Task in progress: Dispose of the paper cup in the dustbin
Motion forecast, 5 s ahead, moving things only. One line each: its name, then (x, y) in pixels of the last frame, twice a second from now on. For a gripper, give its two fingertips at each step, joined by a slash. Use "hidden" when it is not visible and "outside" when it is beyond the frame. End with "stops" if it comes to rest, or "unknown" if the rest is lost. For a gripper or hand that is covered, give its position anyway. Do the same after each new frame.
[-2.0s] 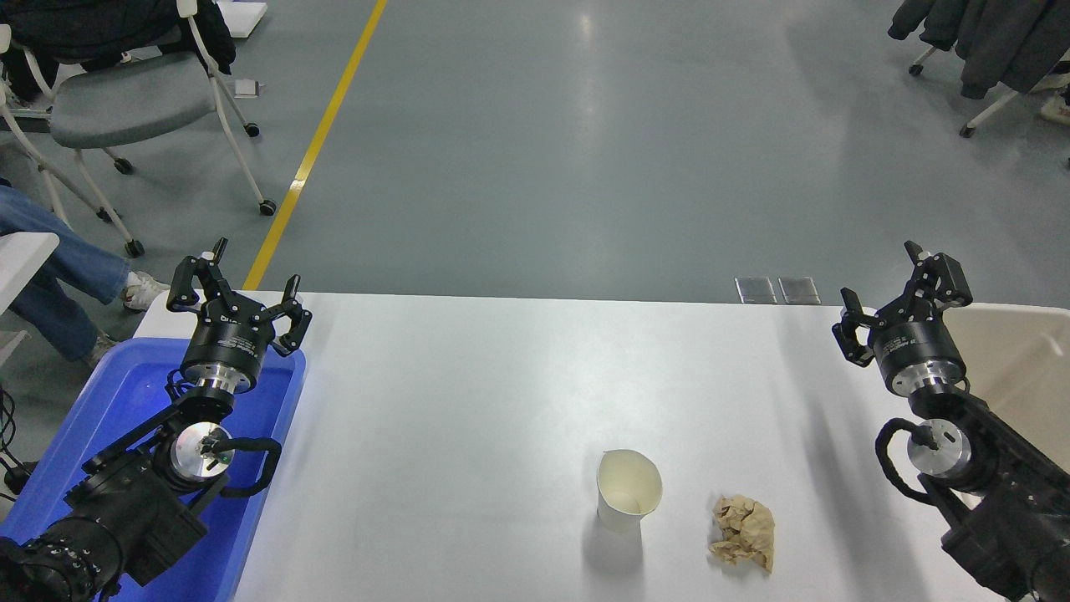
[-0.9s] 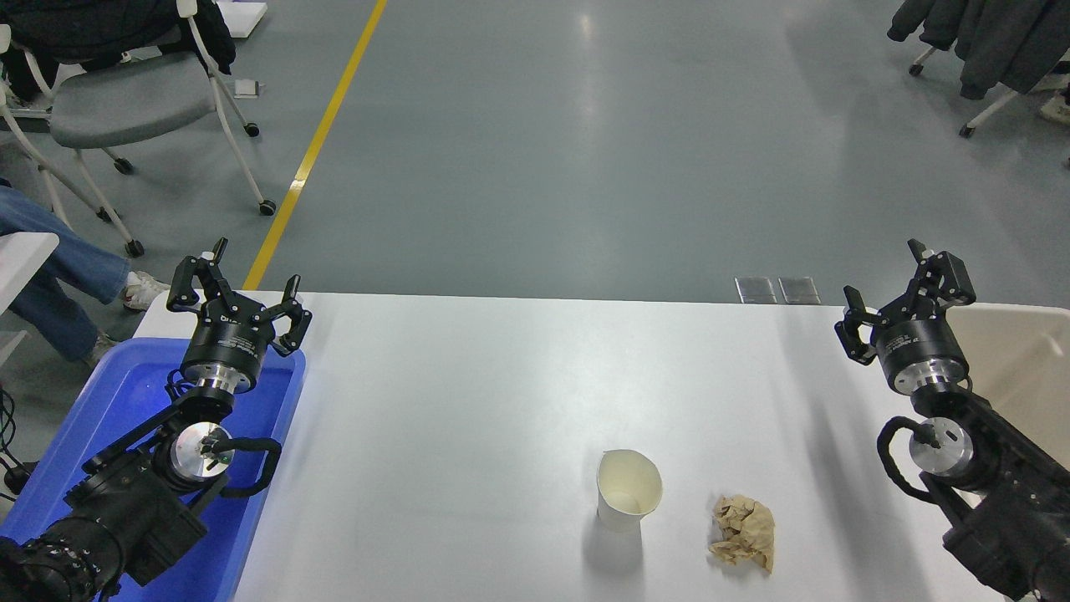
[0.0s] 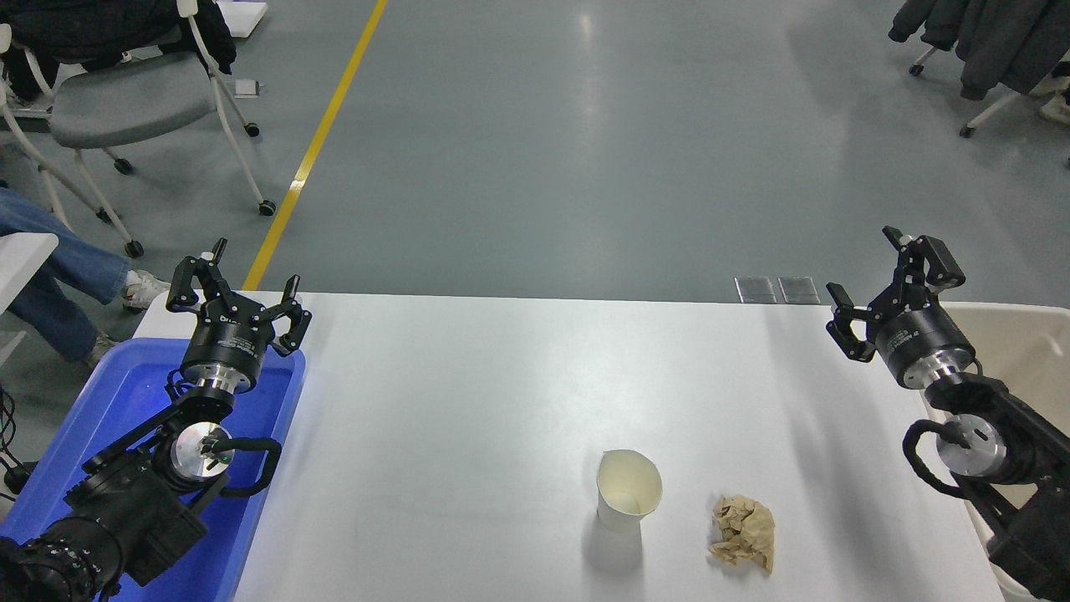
white paper cup: (627, 490) (627, 490) (627, 490) (627, 490) (627, 490) (627, 490) (624, 491) (619, 486) (622, 446) (637, 363) (643, 313)
right gripper: (831, 286)/(888, 229) (798, 314)/(820, 249) (757, 362)/(749, 354) (683, 411)/(700, 419) (633, 464)/(649, 481) (616, 478)/(633, 494) (614, 472)/(630, 488) (621, 457)/(634, 467) (630, 415)/(642, 423) (647, 329)/(659, 338) (654, 277)/(666, 285)

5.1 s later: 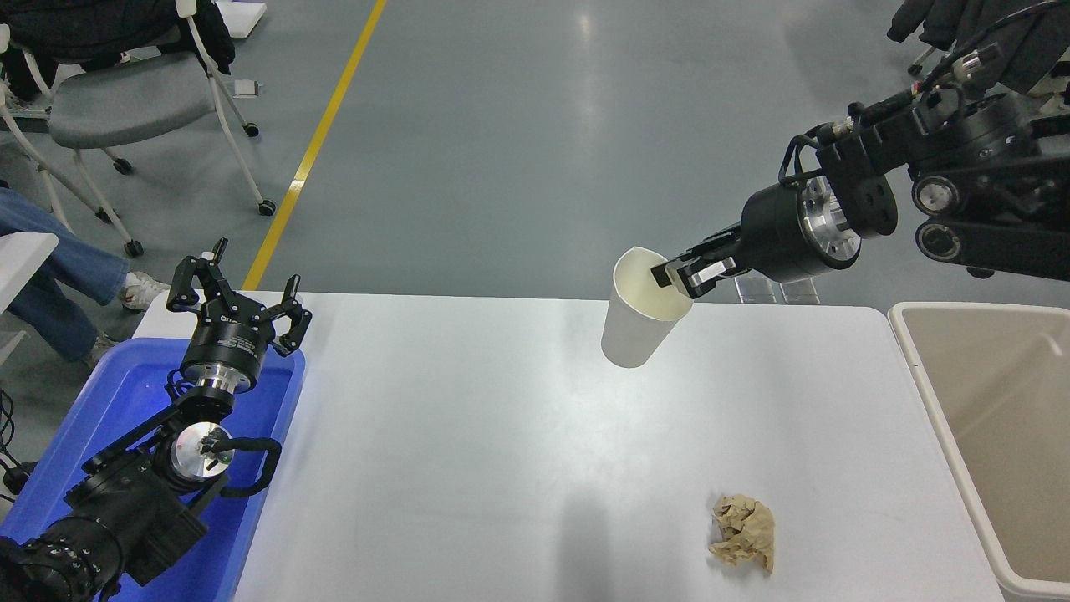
white paper cup: (642, 308) (718, 284) (933, 286) (1030, 338) (1067, 378) hidden hidden hidden hidden hidden hidden
right gripper: (654, 271)/(665, 279) (735, 253)/(745, 261) (968, 269)/(973, 276) outside outside outside outside outside outside (1058, 379)/(1064, 342) (1022, 351)/(1027, 282)

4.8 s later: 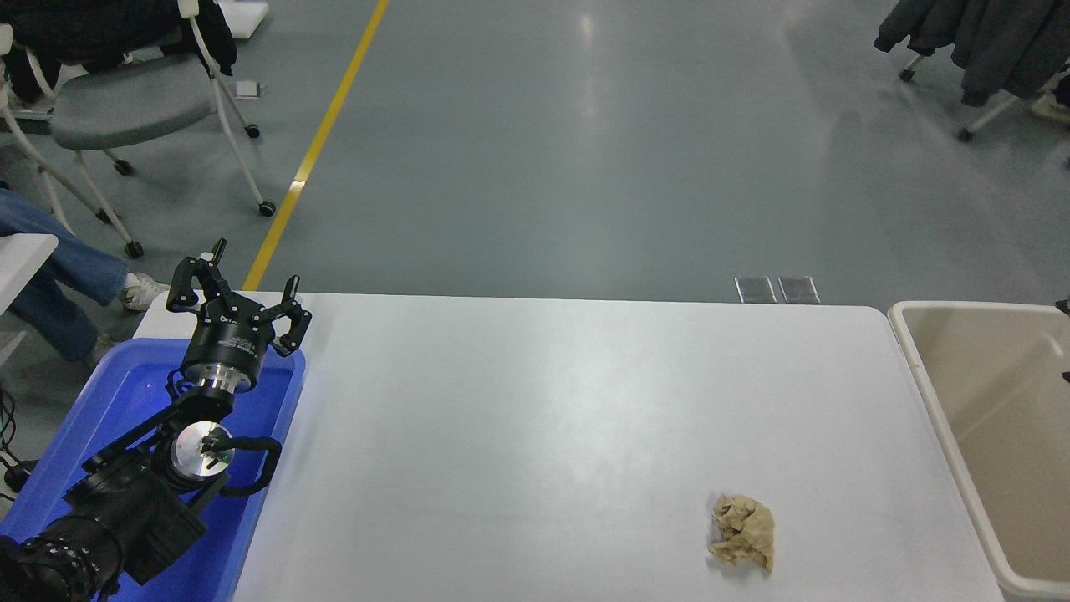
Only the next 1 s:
right gripper: (1063, 376)/(1057, 304) (952, 308)/(978, 244) (885, 287)/(935, 232)

